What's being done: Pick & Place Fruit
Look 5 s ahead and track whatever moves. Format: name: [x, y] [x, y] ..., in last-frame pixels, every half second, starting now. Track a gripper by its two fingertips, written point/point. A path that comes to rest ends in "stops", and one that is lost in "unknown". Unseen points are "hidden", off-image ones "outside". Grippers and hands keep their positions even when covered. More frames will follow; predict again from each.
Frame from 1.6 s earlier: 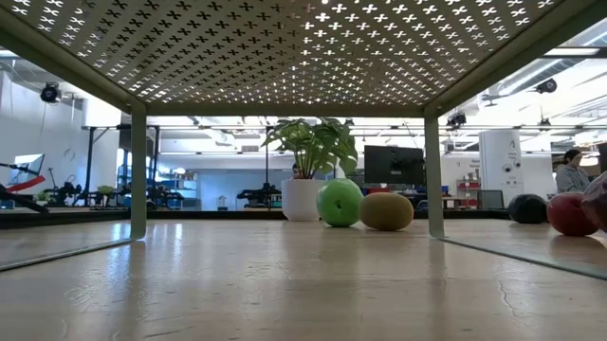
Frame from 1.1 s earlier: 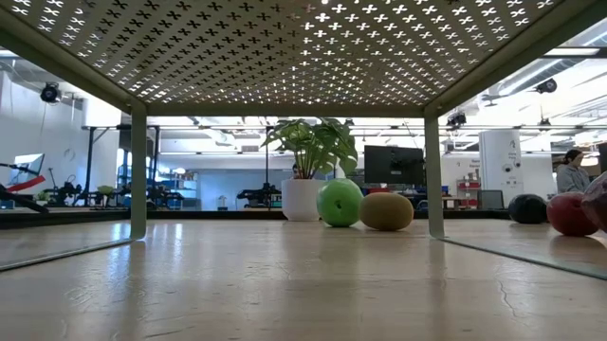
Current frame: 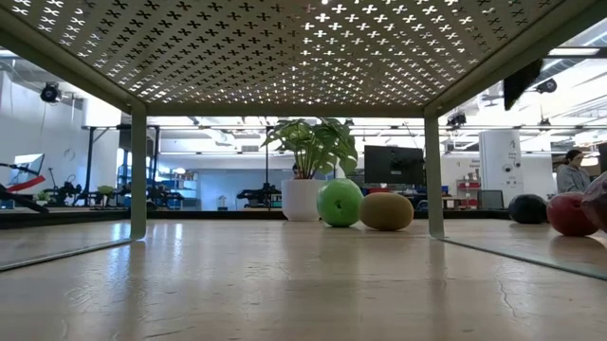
brown kiwi: [387, 211] [387, 211] [387, 211] [387, 211] [387, 211] [383, 210] [380, 211] [375, 211] [372, 211] [375, 211] [383, 194]
black robot gripper: [506, 110]/[510, 104] [450, 119]/[454, 114] [401, 135]/[407, 131] [388, 177]/[394, 173] [383, 192]/[388, 187] [389, 193]/[388, 190] [393, 198]/[390, 194] [395, 208]/[387, 201] [389, 215]/[379, 206] [383, 213]/[376, 205] [391, 197]/[380, 189]

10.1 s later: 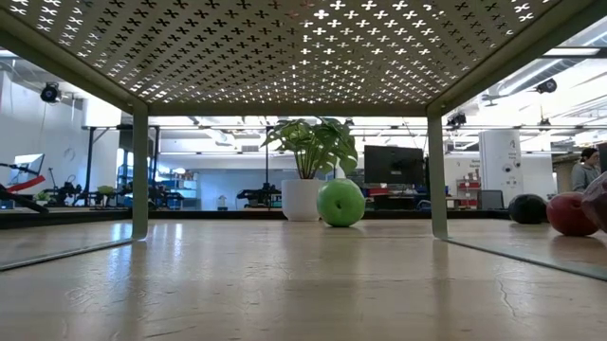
dark avocado: [527, 208] [527, 208] [527, 208] [527, 208] [527, 208] [528, 209] [525, 209] [517, 209] [509, 209] [494, 190] [469, 145]
black robot gripper: outside outside outside [442, 125]/[453, 126] [471, 153]/[487, 152] [494, 186]/[516, 179] [507, 207]/[532, 198] [506, 212]/[530, 204] [505, 216]/[528, 210] [493, 200]/[513, 196] [463, 154]/[478, 154]

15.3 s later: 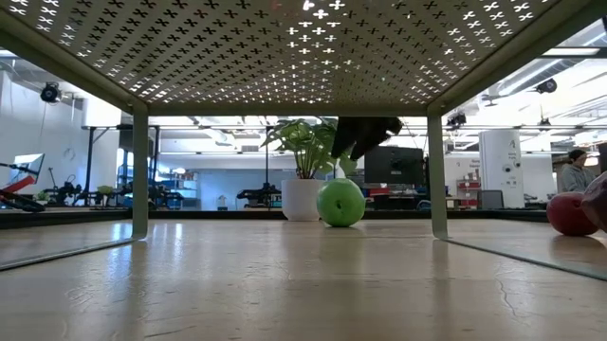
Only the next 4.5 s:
black robot gripper: [334, 157]/[353, 160] [331, 185]/[351, 183] [330, 207]/[353, 201] [337, 215]/[358, 208] outside outside outside outside outside outside

